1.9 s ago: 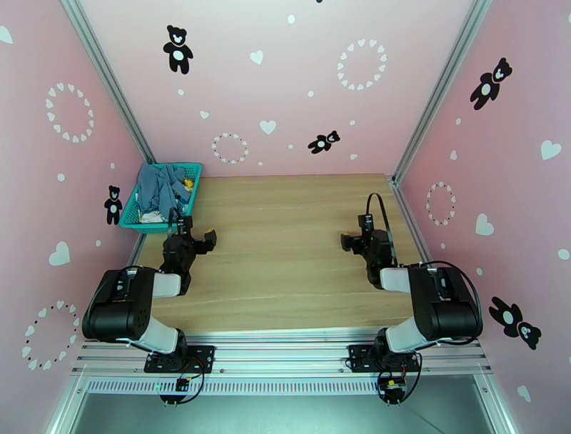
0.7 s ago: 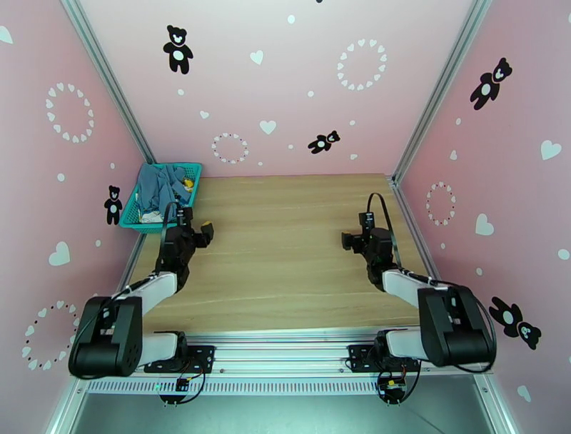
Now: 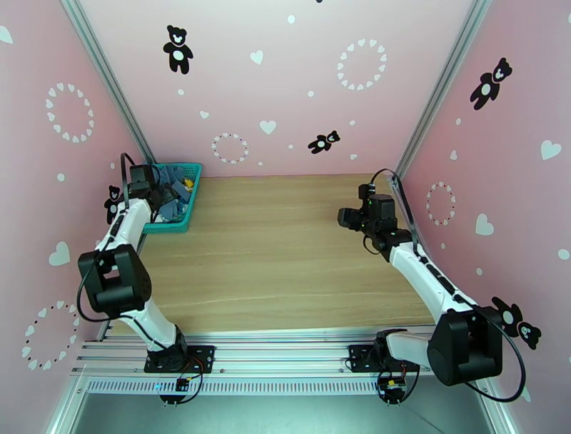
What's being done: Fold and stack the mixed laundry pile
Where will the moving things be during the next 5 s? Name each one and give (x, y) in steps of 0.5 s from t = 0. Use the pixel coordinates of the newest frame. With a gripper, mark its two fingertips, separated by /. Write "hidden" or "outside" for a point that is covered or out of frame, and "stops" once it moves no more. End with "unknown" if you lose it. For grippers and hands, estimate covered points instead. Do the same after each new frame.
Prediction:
blue tank top: (161, 190) (161, 190) (161, 190) (166, 188) (193, 159) (293, 215) (324, 259) (323, 258) (320, 249) (316, 234) (309, 229)
left gripper: (177, 196)/(168, 193) (174, 196)/(163, 192) (170, 194)/(168, 193) (166, 180)/(164, 179) (193, 119)/(191, 117) (267, 145)/(265, 143) (276, 232)/(271, 226) (285, 259)/(275, 250) (277, 236)/(272, 230) (265, 212)/(263, 210) (256, 207)/(254, 204)
right gripper: (341, 216)/(343, 213) (333, 225)/(335, 219) (331, 227)/(333, 221) (331, 227)/(333, 221) (333, 221)/(335, 216) (343, 221)/(345, 214) (350, 243)/(354, 236) (359, 261)/(366, 252) (365, 239)/(368, 233) (374, 213)/(375, 210) (373, 198)/(374, 196)

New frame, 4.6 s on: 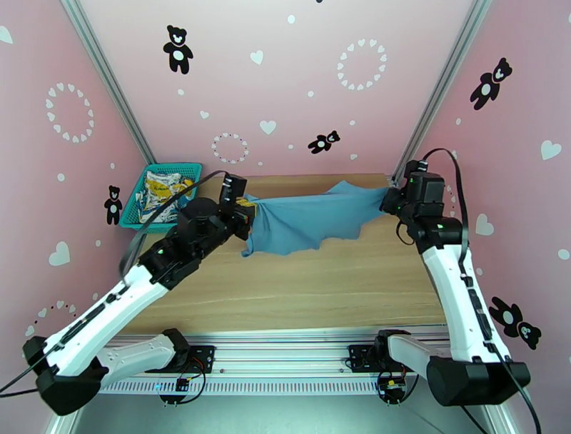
blue tank top: (311, 219) (308, 233) (307, 244) (309, 249) (309, 249) (310, 245) (310, 227) (303, 215) (295, 251) (305, 260) (305, 260)
left gripper: (255, 205)/(253, 204) (256, 207)/(254, 205) (255, 228)/(253, 222) (255, 269)/(252, 259) (260, 285)/(257, 278) (261, 262)/(260, 260) (247, 218)/(246, 216) (215, 189)/(213, 186) (213, 197)/(211, 193) (253, 224)/(248, 218) (255, 227)/(250, 220)
right gripper: (383, 199)/(384, 196) (369, 198)/(370, 195) (361, 215)/(364, 209) (363, 253)/(370, 244) (368, 269)/(373, 263) (372, 249)/(373, 247) (386, 211)/(387, 209) (410, 186)/(412, 183) (405, 202)/(408, 198) (346, 214)/(353, 207) (336, 219)/(342, 214)

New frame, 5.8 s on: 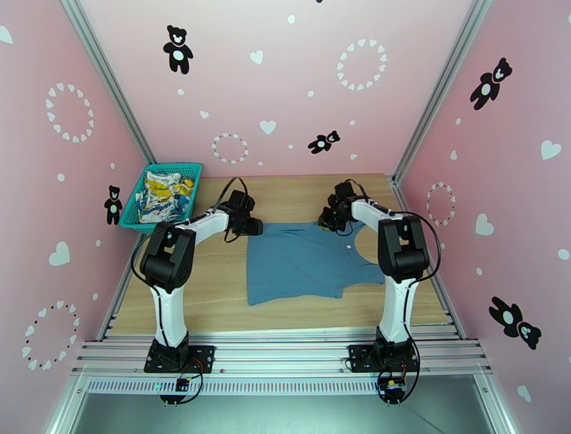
blue tank top: (305, 260) (305, 258) (305, 256) (305, 255) (305, 255) (305, 255) (305, 256) (303, 257) (299, 261) (295, 264) (292, 267)
left gripper: (258, 232)/(253, 224) (254, 229)/(249, 222) (250, 227)/(245, 219) (251, 266)/(247, 259) (252, 305)/(248, 298) (250, 303)/(247, 296) (253, 302)/(251, 300) (249, 295)/(247, 293) (250, 272)/(247, 268) (251, 250)/(247, 244) (252, 231)/(246, 224)
right gripper: (320, 227)/(324, 223) (326, 221)/(330, 216) (331, 215)/(337, 209) (334, 253)/(339, 246) (336, 291)/(340, 283) (336, 286)/(339, 279) (334, 288)/(336, 286) (336, 284)/(337, 282) (330, 263)/(333, 260) (325, 243)/(328, 238) (316, 225)/(321, 219)

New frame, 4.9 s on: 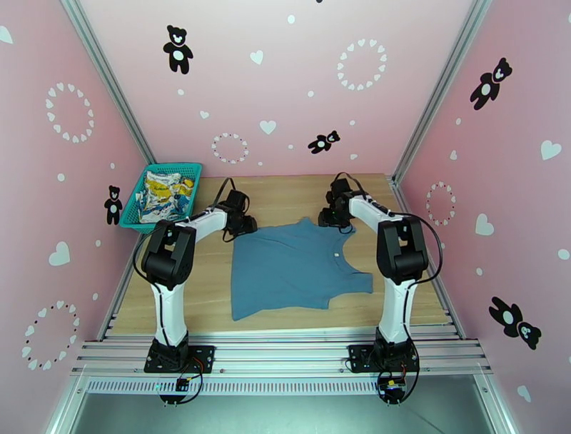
left gripper: (252, 232)/(246, 225) (252, 228)/(247, 222) (250, 224)/(245, 219) (244, 234)/(241, 232) (244, 277)/(239, 270) (244, 305)/(238, 296) (242, 309)/(237, 303) (240, 309)/(236, 304) (242, 309)/(236, 303) (238, 308)/(236, 306) (240, 293)/(238, 291)
right gripper: (320, 226)/(325, 220) (303, 222)/(308, 216) (308, 218)/(310, 216) (316, 222)/(318, 219) (351, 253)/(356, 247) (368, 277)/(376, 268) (362, 284)/(369, 277) (364, 285)/(368, 280) (367, 283)/(369, 279) (368, 283)/(369, 280) (368, 277)/(370, 273)

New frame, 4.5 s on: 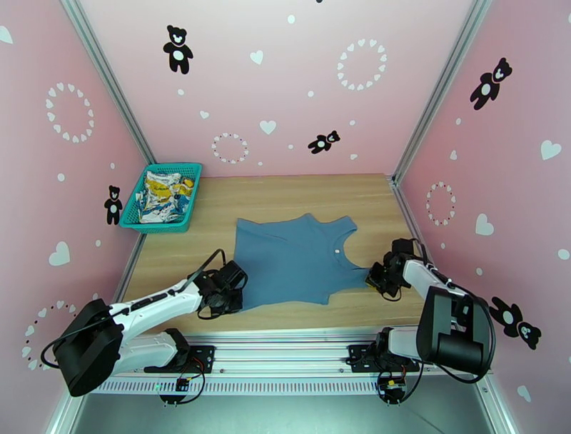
left gripper: (238, 308)/(236, 306) (240, 293)/(238, 291) (239, 291)/(237, 290) (239, 291)/(237, 289) (239, 291)/(237, 289) (241, 279)/(239, 277) (243, 270)/(241, 268) (243, 272)/(241, 270) (241, 279)/(239, 277) (239, 285)/(238, 284) (241, 276)/(239, 274)
right gripper: (368, 283)/(369, 280) (368, 277)/(370, 273) (362, 282)/(368, 274) (364, 283)/(368, 278) (366, 282)/(368, 279) (366, 272)/(368, 270) (362, 270)/(368, 270) (352, 274)/(360, 276) (340, 280)/(345, 280) (328, 286)/(330, 285) (322, 277)/(330, 277)

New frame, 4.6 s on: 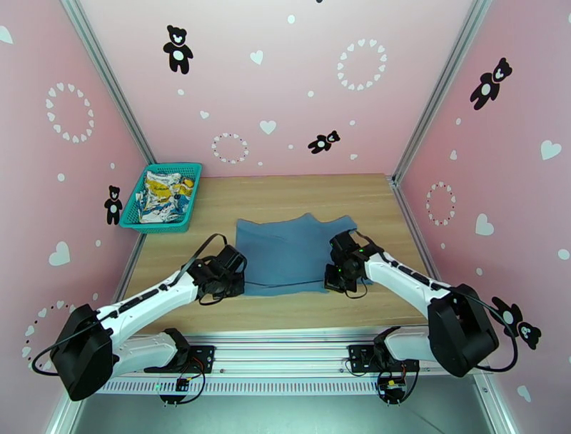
left gripper: (239, 287)/(237, 285) (241, 273)/(239, 271) (243, 261)/(241, 260) (244, 261)/(243, 259) (244, 261)/(242, 259) (244, 262)/(241, 258) (245, 265)/(241, 260) (246, 270)/(242, 264) (247, 276)/(243, 269) (247, 271)/(243, 265) (256, 253)/(252, 246)
right gripper: (326, 288)/(327, 286) (322, 275)/(330, 275) (327, 266)/(341, 270) (359, 276)/(375, 284) (361, 277)/(375, 286) (363, 270)/(375, 277) (365, 265)/(375, 271) (366, 266)/(375, 271) (367, 266)/(374, 271) (360, 258)/(367, 260) (335, 241)/(339, 235)

